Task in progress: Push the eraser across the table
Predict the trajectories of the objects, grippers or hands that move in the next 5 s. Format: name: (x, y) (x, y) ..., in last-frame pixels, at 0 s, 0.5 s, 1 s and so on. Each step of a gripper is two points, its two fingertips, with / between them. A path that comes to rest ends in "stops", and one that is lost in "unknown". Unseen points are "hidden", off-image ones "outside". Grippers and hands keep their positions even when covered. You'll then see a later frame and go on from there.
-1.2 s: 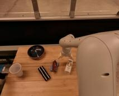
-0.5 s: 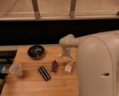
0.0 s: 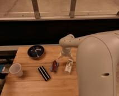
black striped eraser: (44, 73) (44, 73) (44, 73) (44, 73) (44, 73) (44, 73) (44, 73) (44, 73) (44, 74) (42, 75) (39, 76)
robot's right gripper: (59, 59)/(71, 59) (61, 59)/(70, 59) (64, 59)/(66, 59) (64, 59)/(65, 59) (54, 61)/(55, 61) (49, 64)/(49, 64) (48, 65)/(49, 64) (47, 70)/(48, 69) (48, 72)/(49, 72) (47, 74)/(47, 74) (42, 75)/(43, 75)

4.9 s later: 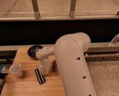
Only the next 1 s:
black striped eraser: (40, 76) (36, 77) (33, 79)
robot's right gripper: (44, 75)/(44, 74) (35, 74)/(36, 73) (32, 75)/(33, 75)

